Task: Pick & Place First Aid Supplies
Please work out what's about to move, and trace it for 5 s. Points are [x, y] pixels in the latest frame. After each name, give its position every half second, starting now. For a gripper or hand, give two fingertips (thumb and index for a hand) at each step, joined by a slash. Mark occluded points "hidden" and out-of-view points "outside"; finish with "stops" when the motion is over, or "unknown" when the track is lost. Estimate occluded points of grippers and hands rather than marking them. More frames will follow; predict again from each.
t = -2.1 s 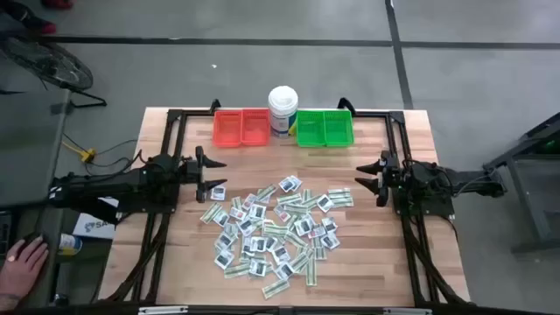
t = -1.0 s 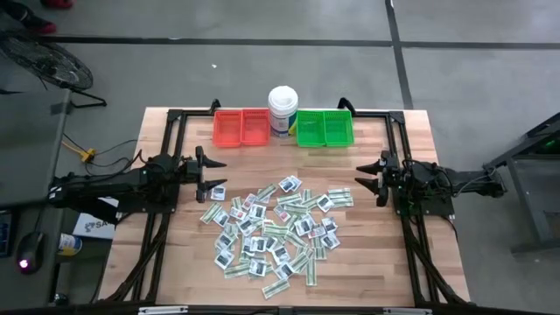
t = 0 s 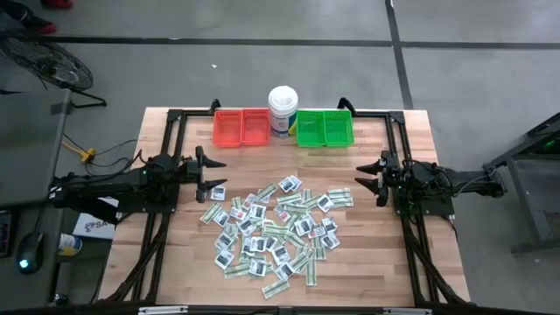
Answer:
robot's right gripper: [354, 178]/[356, 169] [354, 178]/[356, 169] [354, 178]/[356, 169] [354, 179]/[355, 172] [353, 172]/[358, 165] [348, 172]/[356, 168] [348, 187]/[358, 185] [345, 192]/[354, 190] [343, 194]/[353, 191] [345, 193]/[350, 192] [347, 191]/[347, 191]

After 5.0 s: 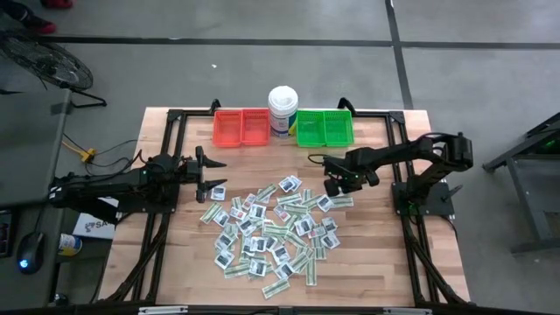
wrapped adhesive bandage: [339, 193] [338, 191] [339, 172] [340, 153] [340, 140] [340, 134] [339, 132] [338, 136] stops
robot's right gripper: [347, 191]/[347, 191] [343, 188]/[343, 188] [340, 176]/[340, 176] [344, 154]/[344, 154] [350, 134]/[350, 134] [343, 134]/[343, 135] [344, 133]/[344, 133] [344, 133]/[347, 134] [339, 134]/[346, 136] [342, 166]/[349, 164] [356, 187]/[364, 184]

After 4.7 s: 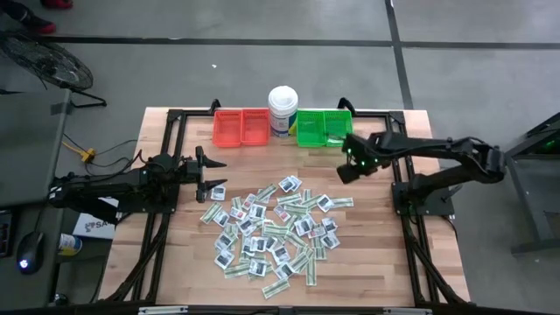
wrapped adhesive bandage: [341, 202] [341, 202] [341, 202] [342, 202] [342, 202] [342, 202] [341, 195] [345, 164] [340, 144] [337, 133] [336, 132]
robot's right gripper: [351, 178]/[359, 175] [352, 195]/[360, 193] [350, 201]/[358, 200] [349, 204]/[357, 203] [353, 203]/[356, 203] [354, 201]/[354, 201] [349, 194]/[349, 194] [344, 164]/[344, 164] [347, 140]/[347, 140] [339, 135]/[339, 135] [338, 134]/[340, 135]

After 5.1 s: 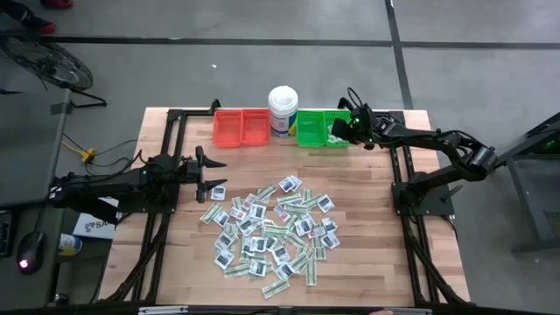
square alcohol wipe packet: [325, 203] [325, 203] [325, 203] [325, 203] [325, 203] [325, 203] [324, 203] [324, 202] [323, 201] [328, 193] [318, 178]
robot's right gripper: [337, 134]/[341, 135] [331, 140]/[336, 140] [323, 172]/[326, 168] [331, 197]/[331, 191] [330, 201]/[328, 194] [326, 198]/[325, 191] [327, 203]/[326, 196] [329, 202]/[328, 199] [329, 198]/[329, 198] [330, 192]/[330, 192] [315, 174]/[315, 174]

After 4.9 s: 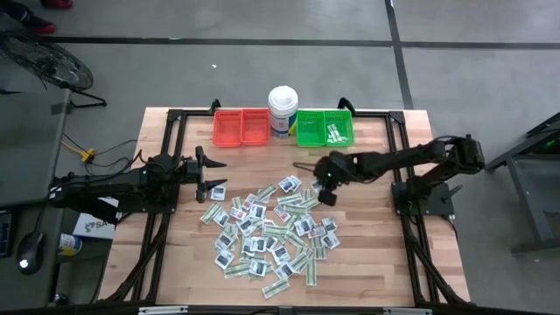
square alcohol wipe packet: [318, 186] [315, 146] [312, 137] [310, 129] [309, 129] [308, 132] [307, 135] hidden hidden [307, 135] [307, 135]
robot's right gripper: [318, 181]/[318, 181] [318, 142]/[318, 142] [317, 129]/[317, 129] [312, 126]/[312, 126] [313, 127]/[313, 127] [312, 128]/[312, 128] [309, 131]/[314, 127] [307, 134]/[311, 130] [309, 139]/[313, 133] [313, 169]/[315, 163] [333, 205]/[334, 198]

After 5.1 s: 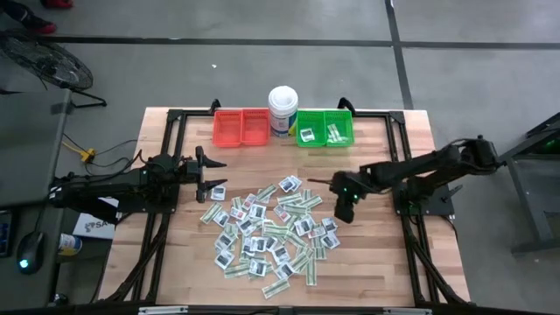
square alcohol wipe packet: [329, 224] [329, 224] [329, 224] [329, 224] [329, 224] [329, 219] [328, 191] [318, 157] [309, 132] [306, 125] [307, 131]
human hand: outside outside outside outside outside outside outside outside [339, 313]/[363, 307] [344, 312]/[359, 298] [345, 311]/[356, 295]
robot's right gripper: [334, 210]/[336, 204] [334, 218]/[337, 212] [331, 220]/[334, 215] [330, 223]/[333, 218] [330, 220]/[330, 220] [328, 212]/[328, 212] [327, 184]/[327, 184] [318, 149]/[318, 149] [309, 125]/[309, 125] [308, 119]/[308, 119] [310, 122]/[310, 122]

